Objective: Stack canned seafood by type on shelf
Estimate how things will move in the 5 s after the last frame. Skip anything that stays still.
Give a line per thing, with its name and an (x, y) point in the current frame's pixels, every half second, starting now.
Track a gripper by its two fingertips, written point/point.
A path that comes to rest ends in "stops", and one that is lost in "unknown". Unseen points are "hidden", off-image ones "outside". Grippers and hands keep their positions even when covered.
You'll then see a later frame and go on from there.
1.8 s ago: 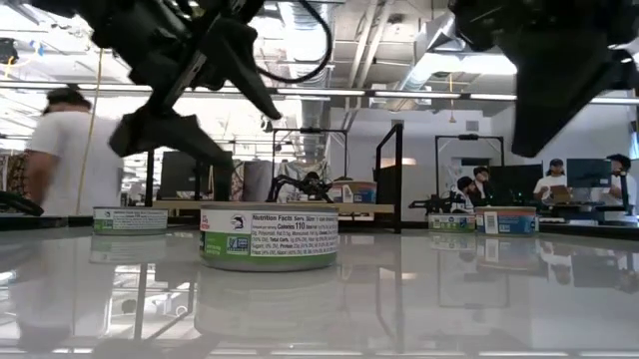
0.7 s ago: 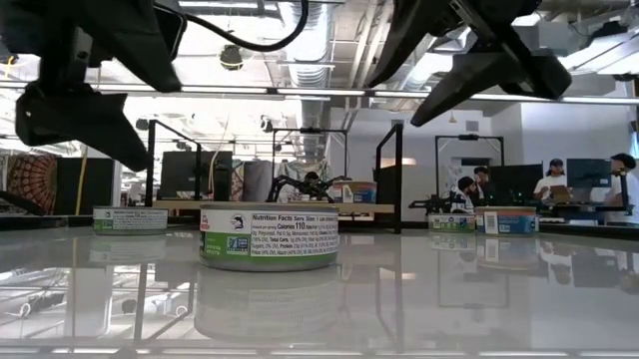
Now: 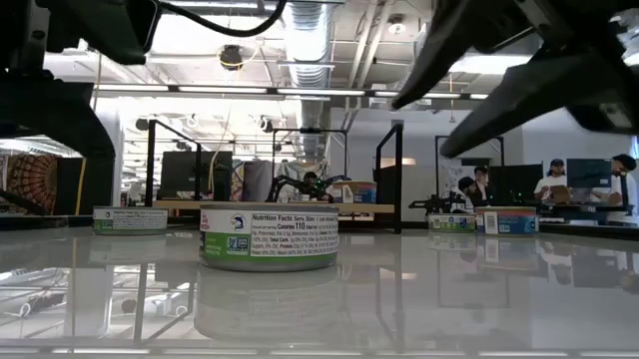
green and white tuna can: (270, 236) (270, 236) (270, 236) (270, 236) (270, 236) (270, 236) (257, 236) (253, 236) (249, 236) (245, 235) (241, 233)
robot's left gripper: (108, 145)/(133, 59) (146, 184)/(179, 116) (168, 218)/(201, 167) (195, 238)/(232, 184) (200, 247)/(240, 187) (200, 246)/(240, 187) (200, 247)/(239, 188) (200, 247)/(240, 188) (197, 250)/(237, 192) (193, 252)/(235, 193) (166, 260)/(219, 193)
robot's right gripper: (394, 114)/(436, 156) (323, 165)/(359, 198) (322, 195)/(355, 221) (331, 204)/(353, 220) (325, 198)/(348, 216) (328, 202)/(350, 218) (319, 197)/(339, 212) (316, 196)/(336, 212) (305, 221)/(325, 237) (315, 229)/(324, 236) (323, 235)/(332, 242)

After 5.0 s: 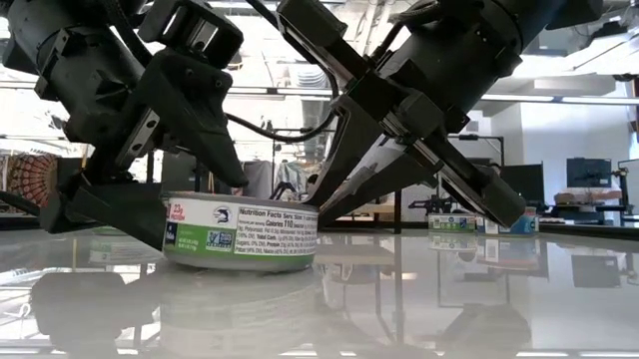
green and white tuna can: (241, 233) (249, 200) (251, 195) (243, 199) (258, 200) (290, 188) (293, 179) (295, 170) (296, 168) (294, 177) (294, 184)
robot's left gripper: (166, 260)/(219, 193) (180, 233)/(240, 148) (209, 243)/(262, 175) (231, 218)/(257, 183) (250, 211)/(271, 181) (302, 187)/(319, 162) (341, 120)/(348, 100) (302, 144)/(312, 134) (292, 180)/(301, 171) (287, 187)/(298, 178) (287, 187)/(298, 178)
robot's right gripper: (323, 235)/(332, 242) (329, 241)/(334, 244) (323, 235)/(327, 239) (307, 224)/(311, 227) (326, 165)/(340, 176) (456, 112)/(467, 123) (513, 196)/(523, 207) (447, 182)/(461, 193) (433, 184)/(448, 195) (433, 184)/(449, 195) (441, 182)/(457, 194)

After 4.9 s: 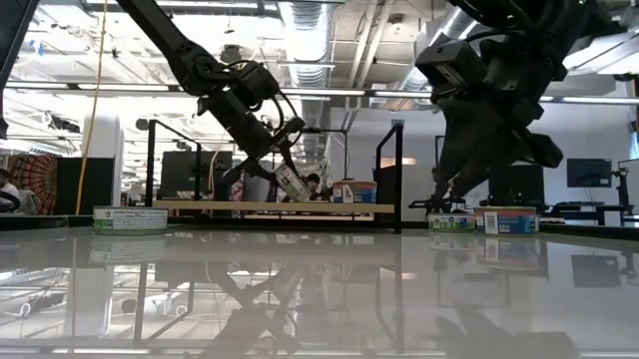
green and white tuna can: (293, 183) (298, 186) (303, 189) (308, 193) (309, 194) (308, 194) (307, 194) (307, 194) (261, 194) (224, 193) (221, 193)
robot's left gripper: (287, 187)/(298, 178) (284, 189)/(300, 176) (282, 193)/(307, 174) (287, 184)/(312, 164) (303, 109)/(323, 83) (289, 103)/(307, 91) (324, 148)/(325, 148) (309, 188)/(309, 188) (251, 190)/(251, 190) (218, 183)/(218, 183) (213, 173)/(213, 173)

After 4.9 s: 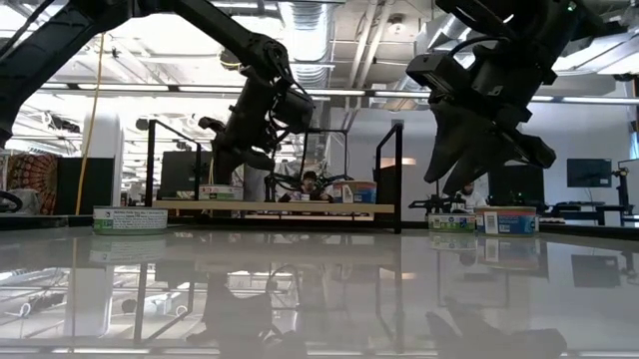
blue and pink salmon can: hidden hidden hidden hidden hidden hidden (637, 220) (532, 222) (356, 223) stops
robot's left gripper: (211, 178)/(211, 178) (231, 110)/(231, 110) (281, 42)/(281, 42) (286, 78)/(286, 78) (265, 79)/(265, 79) (215, 67)/(215, 67) (148, 46)/(148, 46) (165, 58)/(165, 58) (193, 72)/(193, 72) (252, 109)/(252, 108) (286, 134)/(286, 134)
robot's right gripper: (429, 182)/(445, 193) (433, 181)/(449, 192) (459, 176)/(474, 190) (523, 138)/(523, 139) outside outside outside (435, 182)/(436, 182) (482, 107)/(483, 108) (469, 148)/(473, 152) (421, 138)/(431, 153)

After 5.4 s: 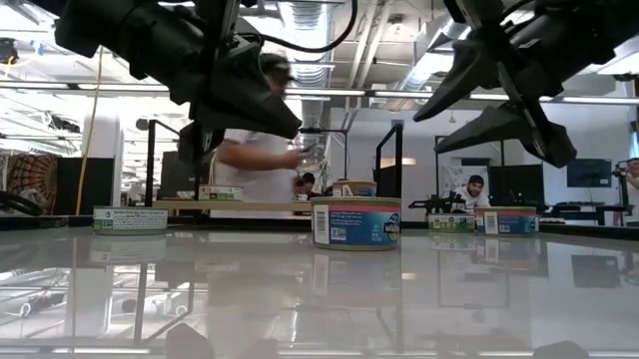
blue and pink salmon can: (356, 223) (356, 223) (356, 223) (352, 223) (344, 223) (344, 223) (345, 221) (350, 207) (349, 224) stops
robot's left gripper: (296, 129)/(297, 126) (290, 154)/(316, 110) (276, 183)/(311, 136) (270, 198)/(307, 156) (284, 218)/(322, 172) (291, 240)/(331, 190) (293, 234)/(332, 185) (290, 234)/(332, 180) (294, 251)/(339, 194) (296, 251)/(341, 192) (281, 262)/(330, 203)
robot's right gripper: (415, 121)/(434, 150) (415, 121)/(436, 152) (394, 174)/(418, 201) (373, 195)/(393, 214) (375, 199)/(389, 212) (375, 201)/(389, 214) (380, 205)/(388, 213) (384, 209)/(387, 212) (378, 206)/(380, 208) (381, 208)/(383, 210) (387, 211)/(388, 213)

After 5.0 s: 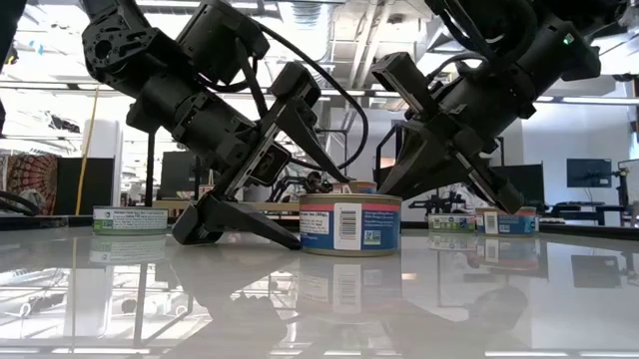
blue and pink salmon can: (350, 224) (350, 224) (350, 224) (350, 224) (351, 217) (351, 203) (352, 199) (344, 200) (338, 163) (331, 126) (343, 142)
robot's left gripper: (281, 262)/(330, 203) (285, 260)/(333, 199) (291, 257)/(337, 199) (299, 251)/(341, 194) (290, 257)/(336, 197) (305, 243)/(350, 181) (328, 246)/(375, 188) (339, 231)/(364, 198) (335, 158)/(351, 133) (325, 131)/(337, 114) (346, 151)/(355, 136)
robot's right gripper: (387, 211)/(388, 213) (387, 212)/(389, 213) (388, 213)/(390, 214) (390, 214)/(392, 216) (393, 217)/(394, 218) (396, 220)/(397, 221) (391, 216)/(393, 217) (391, 202)/(399, 211) (429, 179)/(440, 188) (415, 193)/(426, 202) (390, 191)/(400, 199)

